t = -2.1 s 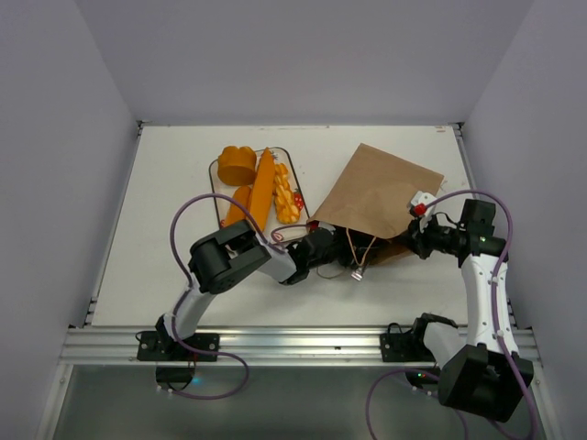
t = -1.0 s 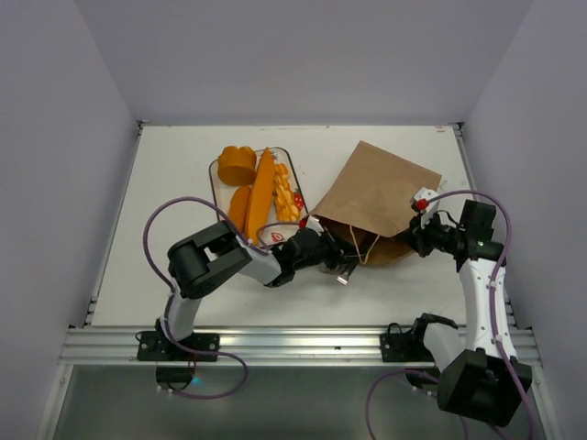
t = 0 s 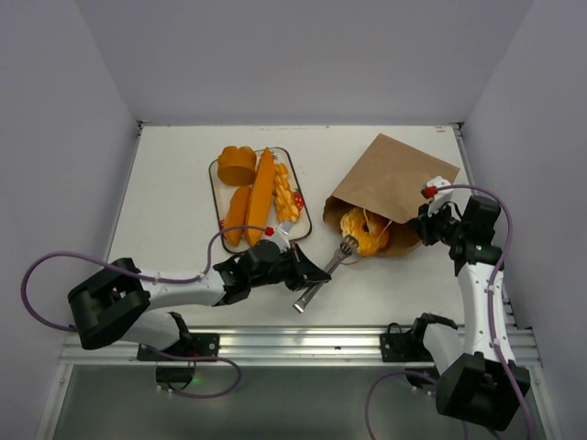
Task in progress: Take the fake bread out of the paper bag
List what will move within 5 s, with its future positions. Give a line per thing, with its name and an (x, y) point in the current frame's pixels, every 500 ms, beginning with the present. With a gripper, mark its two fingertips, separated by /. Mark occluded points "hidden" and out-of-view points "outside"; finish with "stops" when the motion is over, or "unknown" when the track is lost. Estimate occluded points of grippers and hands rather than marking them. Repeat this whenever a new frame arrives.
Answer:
metal tongs: (326, 274) (305, 284) (283, 290) (263, 282) (266, 263) (266, 255) (265, 259) (264, 261) (262, 261) (260, 263) (257, 266)
ring-shaped fake bread: (365, 231) (349, 238) (328, 242) (302, 230) (298, 216) (295, 212) (296, 215) (296, 217) (294, 217) (294, 220) (293, 222)
robot's left gripper: (329, 277)/(329, 277) (310, 286)/(310, 286) (286, 296)/(286, 296) (266, 282)/(267, 282) (267, 261)/(267, 261) (266, 256)/(267, 256) (268, 262)/(269, 262) (266, 263)/(266, 263) (262, 266)/(267, 264) (258, 268)/(266, 264) (254, 272)/(264, 267)

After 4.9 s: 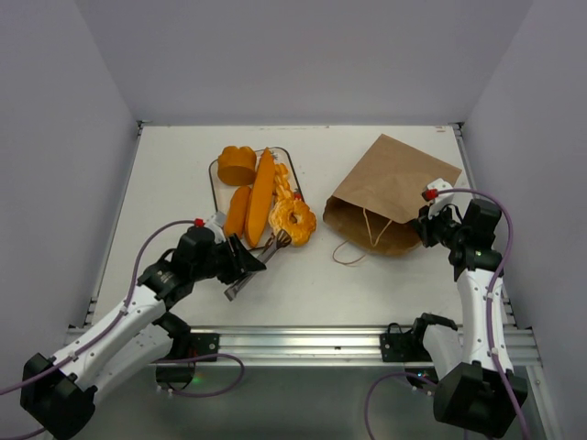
brown paper bag: (390, 195) (390, 195) (390, 195) (382, 194) (377, 196) (376, 197) (376, 195) (376, 194) stops
metal tongs: (258, 265) (252, 269) (252, 260) (274, 264) (302, 261) (323, 238) (340, 218) (349, 211) (355, 208) (360, 206) (365, 203)
robot's left gripper: (255, 271)/(264, 266) (249, 275)/(259, 269) (244, 258)/(251, 255) (275, 272)/(281, 272) (301, 265)/(307, 264) (328, 233)/(335, 231) (336, 221)/(345, 218) (341, 215)/(351, 211) (345, 212)/(355, 208) (348, 209)/(358, 204) (351, 207)/(361, 202)
robot's right gripper: (411, 222)/(411, 221) (411, 222)/(412, 221) (411, 222)/(412, 221) (410, 206)/(411, 206) (403, 220)/(404, 220) (400, 219)/(401, 219) (399, 211)/(400, 211) (395, 213)/(396, 213) (393, 214)/(394, 214) (387, 216)/(388, 215) (386, 218)/(386, 217)

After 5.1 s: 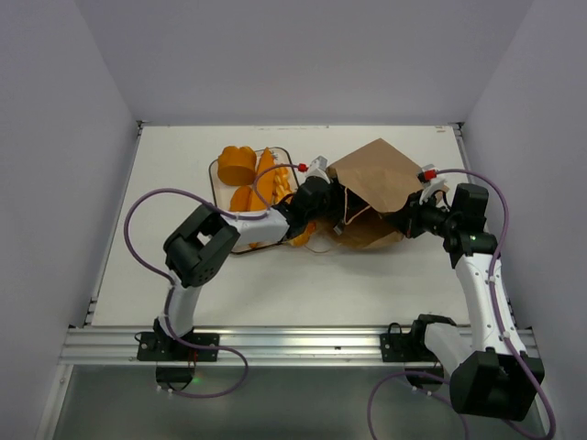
metal tongs: (367, 202) (369, 202) (369, 203) (366, 205) (356, 210) (345, 222) (330, 230) (319, 236) (308, 240) (296, 245) (271, 241)
thick fake bread slice: hidden hidden hidden hidden hidden (378, 198) (366, 200) (354, 203) (342, 206) (331, 208) (300, 202)
robot's left gripper: (352, 206)/(363, 201) (354, 206)/(366, 201) (358, 205)/(365, 203) (355, 206)/(362, 204) (350, 214)/(356, 213) (346, 226)/(353, 225) (334, 232)/(340, 231) (321, 237)/(326, 235) (309, 244)/(314, 243) (297, 251)/(303, 249) (269, 242)/(275, 240)
robot's right gripper: (386, 218)/(386, 217) (385, 218)/(386, 218) (385, 219)/(385, 219) (387, 219)/(388, 218) (395, 212)/(396, 211) (398, 209)/(399, 209) stops

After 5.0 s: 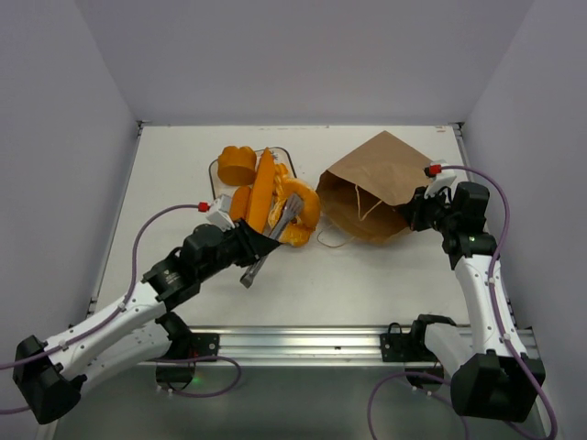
metal tongs: (272, 241) (263, 236) (256, 235) (252, 240) (248, 245) (246, 249) (244, 256) (240, 257) (240, 252) (275, 278) (299, 289)
thick fake bread slice: (301, 203) (290, 199) (281, 198) (277, 200) (274, 202) (272, 203) (266, 208) stops
robot's left gripper: (272, 244)/(277, 242) (262, 238)/(267, 236) (255, 239)/(261, 236) (252, 244)/(257, 241) (248, 249)/(254, 246) (245, 253)/(252, 249) (241, 263)/(250, 256) (237, 261)/(246, 255) (242, 254)/(245, 252) (266, 262)/(268, 263) (297, 297)/(300, 298)
robot's right gripper: (399, 209)/(400, 209) (399, 209)/(400, 208) (400, 208)/(401, 208) (400, 208)/(401, 208) (400, 208)/(401, 208) (400, 208)/(401, 208) (400, 208)/(401, 208) (400, 208)/(401, 208) (400, 208)/(401, 208) (401, 208)/(401, 208) (410, 196)/(411, 196)

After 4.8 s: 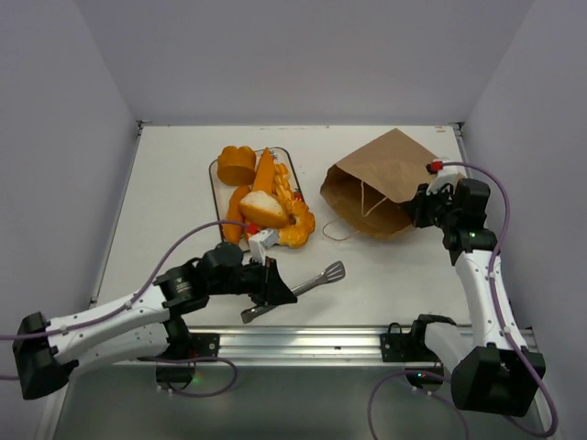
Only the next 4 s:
brown paper bag: (384, 184) (385, 179) (382, 180) (366, 170) (383, 163) (403, 161) (423, 160) (431, 159) (434, 159)
metal tongs: (293, 292) (305, 286) (313, 285) stops
robot's left gripper: (293, 296)/(296, 297) (305, 290)/(309, 292) (300, 283)/(319, 296) (300, 262)/(327, 280) (271, 248)/(298, 264) (254, 255)/(281, 269) (247, 256)/(275, 269) (246, 256)/(273, 269) (242, 254)/(271, 267)
robot's right gripper: (404, 206)/(405, 206) (411, 194)/(412, 194) (412, 191)/(413, 190) (416, 166)/(417, 166) (418, 165)/(419, 166) (425, 164)/(425, 164) (439, 163)/(446, 170) (439, 159)/(465, 174) (458, 162)/(497, 171)

